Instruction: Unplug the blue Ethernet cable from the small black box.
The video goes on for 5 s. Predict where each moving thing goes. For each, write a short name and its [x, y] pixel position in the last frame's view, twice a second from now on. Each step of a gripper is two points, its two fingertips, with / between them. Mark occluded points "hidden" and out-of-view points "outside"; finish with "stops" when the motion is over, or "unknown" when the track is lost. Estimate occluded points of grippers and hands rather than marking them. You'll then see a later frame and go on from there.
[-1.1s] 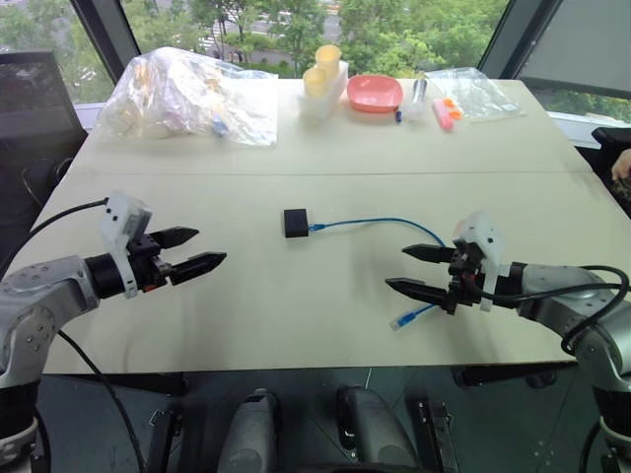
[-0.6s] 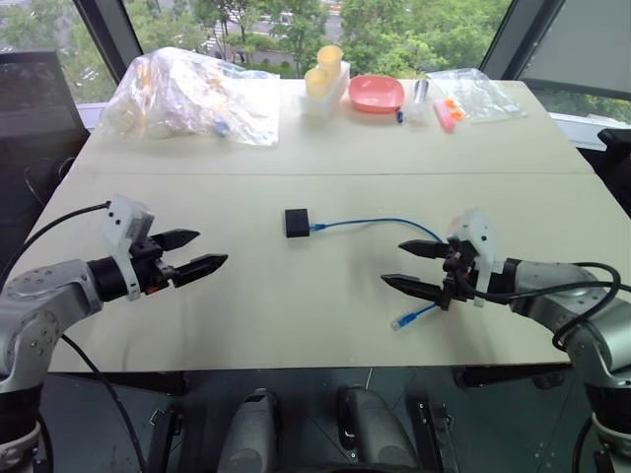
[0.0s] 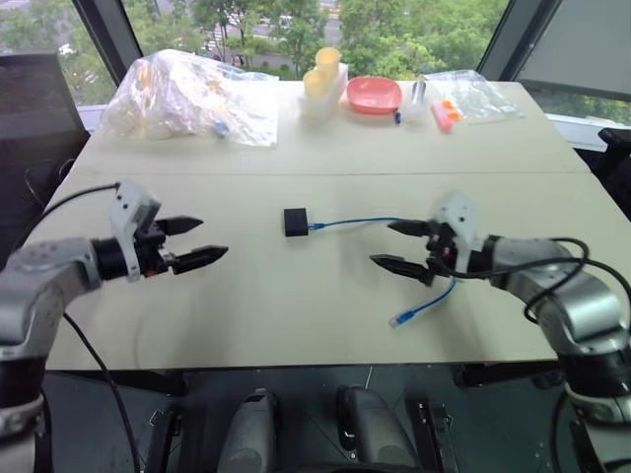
small black box: [296, 223] [293, 222] [290, 220] [297, 189] [292, 165] [288, 141] [271, 138] [270, 145] stops
blue Ethernet cable: [400, 256] [398, 256] [395, 255] [398, 240] [391, 229] [384, 217] [370, 209] [372, 212] [371, 211] [384, 214] [394, 216]
left gripper: [204, 222]/[229, 248] [206, 214]/[225, 245] [207, 214]/[222, 246] [223, 182]/[236, 207] [249, 161]/[258, 176] [275, 139]/[279, 145] [266, 137]/[270, 140] [268, 145]/[272, 148] stops
right gripper: [386, 225]/[370, 257] [348, 218]/[338, 240] [322, 223]/[318, 231] [323, 194]/[321, 200] [321, 172]/[319, 178] [319, 149]/[317, 155] [331, 160]/[316, 180] [311, 167]/[293, 165] [300, 168]/[288, 167] [299, 159]/[290, 159] [300, 154]/[294, 155]

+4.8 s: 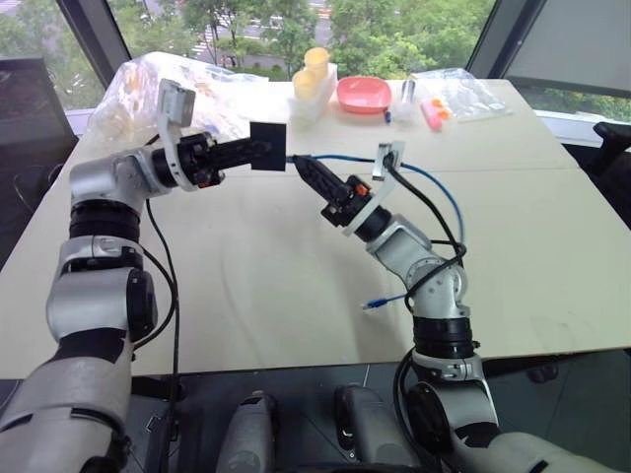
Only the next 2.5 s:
small black box: [268, 146] [267, 142] [267, 135] [286, 167] [304, 199] [313, 211]
blue Ethernet cable: [399, 215] [386, 217] [375, 226] [371, 233] [367, 240] [366, 243]
left gripper: [266, 145]/[271, 147] [266, 141]/[271, 143] [267, 133]/[272, 135] [284, 162]/[293, 171] [300, 191]/[314, 206] [300, 196]/[324, 220]
right gripper: [299, 156]/[293, 157] [303, 152]/[296, 153] [299, 159]/[292, 158] [350, 176]/[333, 174] [401, 194]/[374, 190] [423, 200]/[390, 195]

